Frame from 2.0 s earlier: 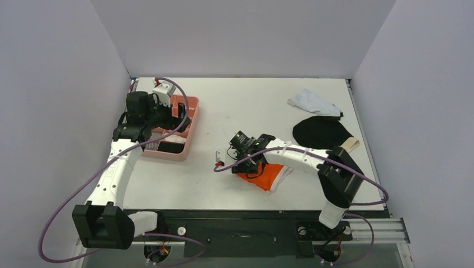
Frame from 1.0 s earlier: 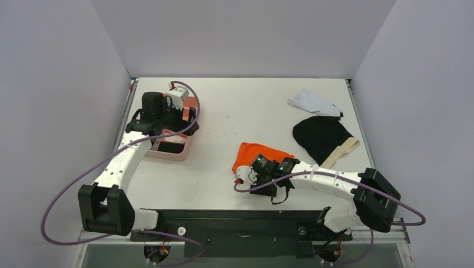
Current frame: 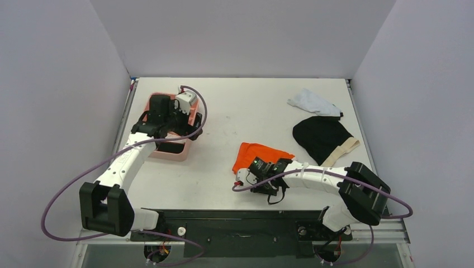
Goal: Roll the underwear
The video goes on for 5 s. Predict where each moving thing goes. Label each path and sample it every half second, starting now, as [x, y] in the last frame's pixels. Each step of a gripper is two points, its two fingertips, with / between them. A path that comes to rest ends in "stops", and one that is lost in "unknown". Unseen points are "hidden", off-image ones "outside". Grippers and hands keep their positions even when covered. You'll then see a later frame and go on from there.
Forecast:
orange underwear with white trim: [264, 162] [266, 164] [269, 164] [270, 164] [271, 164] [272, 164] [273, 164] [273, 164] [274, 164] [275, 162] [279, 157]
robot's left gripper: [185, 122]/[202, 131] [207, 143]/[218, 159] [242, 165]/[245, 186] [255, 166]/[256, 184] [256, 168]/[255, 184] [256, 171]/[254, 182] [257, 175]/[256, 180] [256, 179]/[256, 179] [257, 185]/[257, 185] [257, 168]/[257, 168] [258, 160]/[258, 160]
robot's right gripper: [269, 191]/[270, 188] [283, 185]/[283, 185] [286, 181]/[286, 181] [286, 182]/[286, 182] [288, 181]/[288, 181] [288, 180]/[288, 180] [289, 179]/[289, 179] [290, 179]/[290, 179] [292, 182]/[292, 182] [293, 172]/[293, 172] [295, 162]/[295, 162]

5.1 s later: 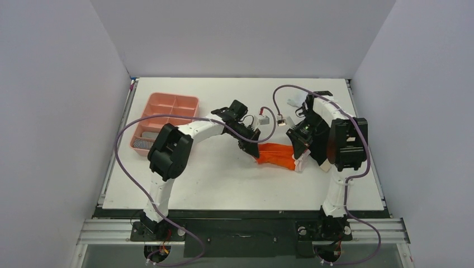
orange underwear with white trim: [280, 155] [284, 154] [287, 155] [287, 155] [287, 155] [286, 155] [284, 159] [278, 167] [278, 163] stops
robot's left gripper: [259, 157]/[259, 157] [261, 147]/[264, 150] [260, 148]/[267, 155] [266, 149]/[271, 160] [268, 147]/[272, 161] [268, 153]/[271, 160] [268, 164]/[268, 164] [264, 165]/[264, 165] [260, 161]/[260, 161] [260, 157]/[261, 157] [260, 157]/[260, 157]
robot's right gripper: [295, 160]/[295, 160] [300, 157]/[300, 157] [302, 158]/[302, 158] [302, 159]/[302, 159] [301, 159]/[301, 159] [301, 160]/[301, 160] [301, 169]/[301, 169] [299, 167]/[299, 167] [295, 163]/[295, 163] [297, 162]/[297, 162] [298, 158]/[301, 156]

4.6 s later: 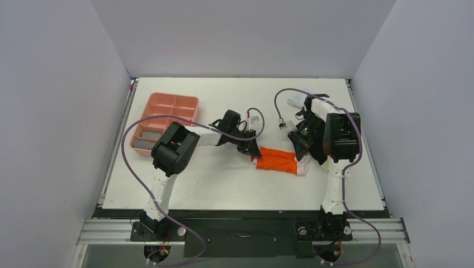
orange underwear with white trim: [281, 161] [279, 159] [276, 158] [275, 157] [275, 157] [273, 157] [271, 157] [269, 155] [267, 153] [266, 151] [275, 160]
robot's left gripper: [260, 156]/[261, 157] [260, 157]/[260, 157] [258, 154]/[264, 155] [255, 150]/[265, 155] [253, 152]/[262, 158] [250, 141]/[259, 148] [235, 127]/[245, 132] [212, 116]/[223, 121] [195, 116]/[210, 122] [175, 117]/[190, 119] [171, 117]/[186, 119]
robot's right gripper: [298, 162]/[298, 162] [299, 157]/[302, 155] [295, 153]/[299, 148] [291, 153]/[296, 149] [292, 154]/[296, 152] [293, 150]/[298, 147] [299, 170]/[302, 166] [294, 158]/[297, 156] [274, 122]/[277, 118] [247, 145]/[250, 140] [246, 159]/[248, 154]

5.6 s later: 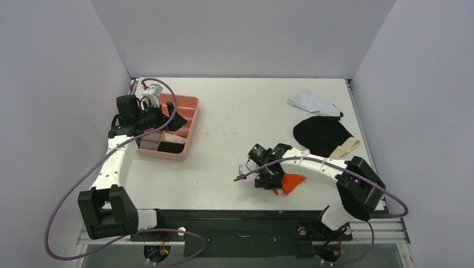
orange underwear with white trim: [292, 177] [293, 175] [287, 171] [276, 161] [267, 150] [267, 150] [266, 149] [265, 148] [264, 149] [259, 152] [259, 149]
robot's right gripper: [275, 186]/[276, 176] [302, 163]/[307, 156] [306, 166]/[309, 163] [272, 141]/[275, 136] [269, 136]/[277, 126] [283, 162]/[292, 151] [275, 172]/[280, 158] [275, 170]/[277, 164] [271, 169]/[271, 169] [256, 170]/[259, 164] [256, 174]/[258, 164]

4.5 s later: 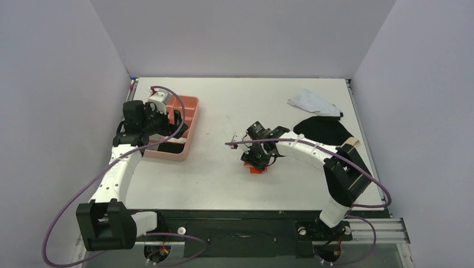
robot's left gripper: [170, 120]/[188, 126] [169, 120]/[186, 126] [168, 121]/[186, 127] [169, 122]/[186, 128] [176, 125]/[193, 133] [215, 146]/[224, 164] [243, 165]/[247, 184] [250, 156]/[256, 175] [250, 156]/[255, 177] [253, 157]/[257, 178] [256, 162]/[258, 181]
robot's right gripper: [256, 169]/[259, 163] [256, 174]/[258, 163] [258, 177]/[261, 165] [262, 171]/[264, 164] [263, 169]/[263, 169] [261, 171]/[261, 171] [265, 173]/[265, 173] stops

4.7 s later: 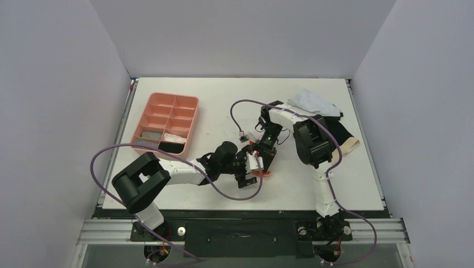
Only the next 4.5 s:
robot's left gripper: [255, 161]/[257, 181] [257, 163]/[260, 179] [257, 169]/[257, 170] [256, 167]/[256, 167] [257, 163]/[257, 163] [260, 159]/[260, 159] [260, 160]/[260, 160] [259, 161]/[259, 161] [259, 161]/[259, 161] [253, 160]/[260, 156]
robot's right gripper: [264, 173]/[264, 173] [264, 173]/[264, 173] [264, 174]/[264, 174] [264, 169]/[265, 167] [274, 160]/[277, 158] [269, 165]/[273, 158] [263, 163]/[266, 154] [264, 166]/[266, 157] [265, 167]/[266, 162] [266, 164]/[266, 163]

